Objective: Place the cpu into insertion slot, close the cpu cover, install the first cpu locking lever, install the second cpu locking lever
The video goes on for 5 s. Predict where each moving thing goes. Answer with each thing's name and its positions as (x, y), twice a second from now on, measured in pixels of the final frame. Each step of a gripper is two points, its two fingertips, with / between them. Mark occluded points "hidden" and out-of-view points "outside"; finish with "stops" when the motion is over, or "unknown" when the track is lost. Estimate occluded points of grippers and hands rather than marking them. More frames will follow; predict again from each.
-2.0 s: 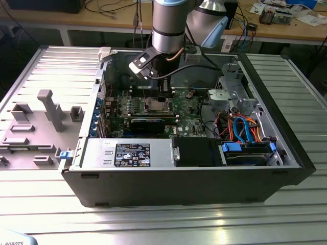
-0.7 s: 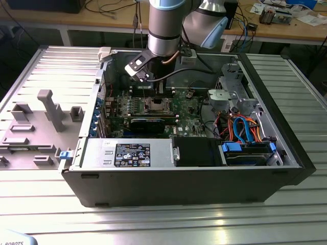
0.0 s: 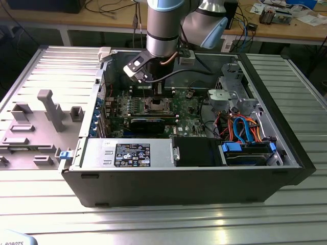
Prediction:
gripper: (157, 103)/(157, 103) (154, 103)/(154, 103) (154, 103)/(154, 103) (154, 103)/(154, 103) (154, 103)/(154, 103) (151, 104)/(151, 104) (150, 106)/(150, 105) stops

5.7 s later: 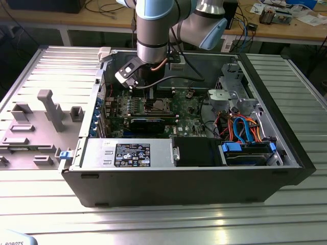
gripper: (150, 107)/(150, 107) (150, 107)/(150, 107) (150, 107)/(150, 107) (150, 106)/(150, 106) (150, 105)/(150, 105) (150, 104)/(150, 104) (150, 104)/(150, 104) (152, 104)/(152, 104) (154, 104)/(154, 104) (158, 103)/(158, 103) (161, 103)/(161, 103)

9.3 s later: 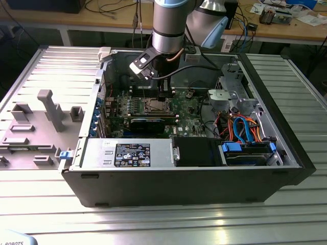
gripper: (161, 100)/(161, 100) (161, 100)/(161, 100) (161, 100)/(161, 100) (161, 99)/(161, 99) (162, 97)/(162, 97) (162, 96)/(162, 96) (162, 96)/(162, 96) (162, 95)/(162, 94) (162, 92)/(162, 92) stops

